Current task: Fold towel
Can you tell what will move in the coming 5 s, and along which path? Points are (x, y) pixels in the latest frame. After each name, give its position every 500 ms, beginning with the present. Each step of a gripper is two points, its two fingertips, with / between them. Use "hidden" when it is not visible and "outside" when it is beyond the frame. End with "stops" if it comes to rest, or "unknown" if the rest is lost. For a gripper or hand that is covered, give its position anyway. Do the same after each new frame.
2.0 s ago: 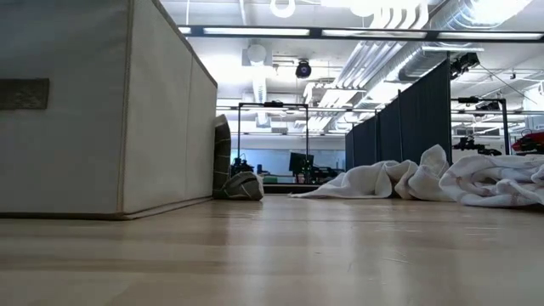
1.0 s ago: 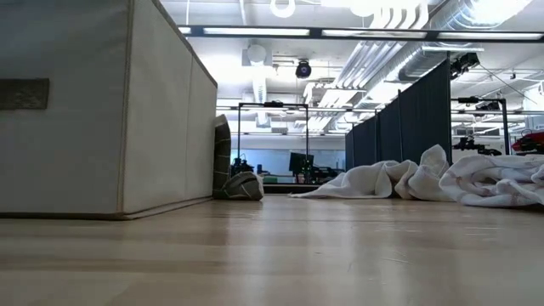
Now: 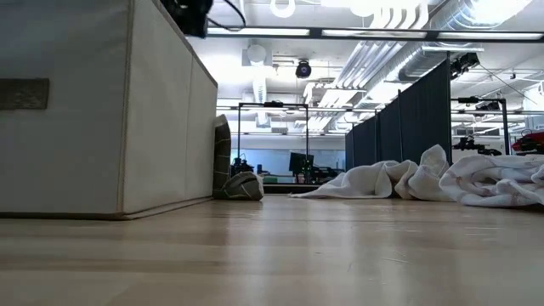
beige fabric storage box: (98, 112) (104, 109) (109, 107) (89, 106) (72, 106) stops
grey checked towel: (223, 170) (223, 171) (223, 172) (221, 173) (219, 173) (219, 173) (219, 173) (244, 138) (279, 92) (387, 104) (416, 126)
left gripper: (149, 92)/(160, 92) outside outside outside outside (166, 89)/(187, 89) (189, 149)/(202, 149) (242, 70)/(251, 70) outside outside outside

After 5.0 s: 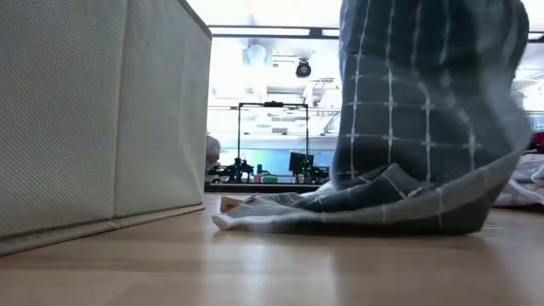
beige fabric storage box: (72, 106) (72, 106) (72, 106) (72, 106) (72, 106) (98, 102) (107, 116) (117, 130) (125, 135) (139, 136) (147, 137)
grey checked towel: (416, 126) (363, 156) (351, 173) (348, 187) (348, 187) (344, 183) (318, 183) (293, 184) (284, 185) stops
left gripper: outside (267, 17)/(280, 7) outside outside outside outside outside (146, 104)/(153, 104) (155, 104)/(162, 104) (150, 101)/(164, 102) (183, 74)/(187, 71)

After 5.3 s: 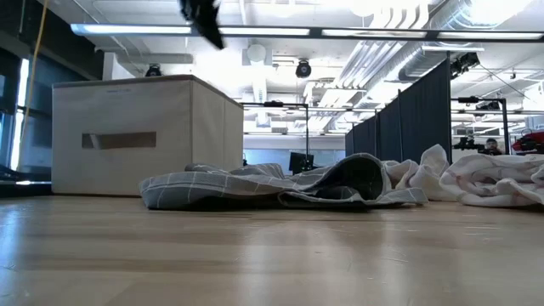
grey checked towel: (285, 185) (285, 185) (285, 185) (285, 185) (285, 185) (288, 180) (303, 155) (315, 152) (359, 170) (382, 192) (378, 203)
left gripper: (223, 48)/(212, 41) (219, 24)/(189, 18) (173, 43)/(152, 38) (128, 72)/(121, 69) (133, 90)/(128, 93) (138, 92)/(133, 97) (148, 97)/(144, 101) (177, 90)/(172, 96) (201, 93)/(194, 107) (228, 114)/(220, 130) (248, 118)/(239, 136)
right gripper: outside outside outside (305, 128)/(313, 128) (254, 181)/(271, 175) (271, 164)/(279, 162) (299, 80)/(306, 80) outside outside outside outside

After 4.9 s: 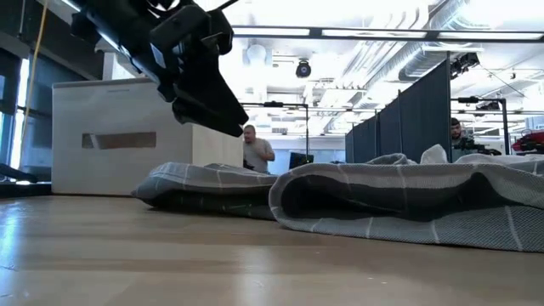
grey checked towel: (378, 203) (378, 203) (378, 203) (378, 203) (377, 203) (367, 205) (340, 192) (272, 162) (280, 174) (289, 178) (289, 179)
left gripper: (248, 118)/(240, 136) (247, 117)/(238, 138) (242, 122)/(233, 141) (241, 122)/(232, 141) (256, 99)/(249, 119) (366, 29)/(355, 54) (380, 69)/(382, 139) outside (285, 89)/(298, 85) (276, 72)/(289, 71) (272, 107)/(299, 104)

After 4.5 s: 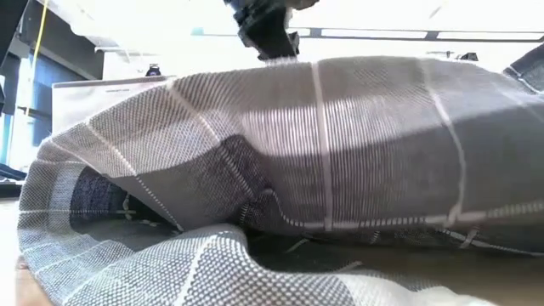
beige fabric storage box: (147, 137) (147, 137) (147, 137) (147, 137) (147, 137) (147, 137) (147, 137) (147, 137) (147, 137) (146, 135) (138, 128)
grey checked towel: (289, 178) (289, 179) (289, 180) (289, 180) (289, 180) (314, 164) (329, 144) (272, 123) (320, 97) (336, 68) (325, 57)
left gripper: (276, 72)/(289, 71) (272, 107)/(299, 104) (269, 142)/(308, 138) (268, 150)/(298, 148) (268, 153)/(283, 152) (260, 104)/(268, 102) (252, 54)/(256, 50) outside outside outside outside

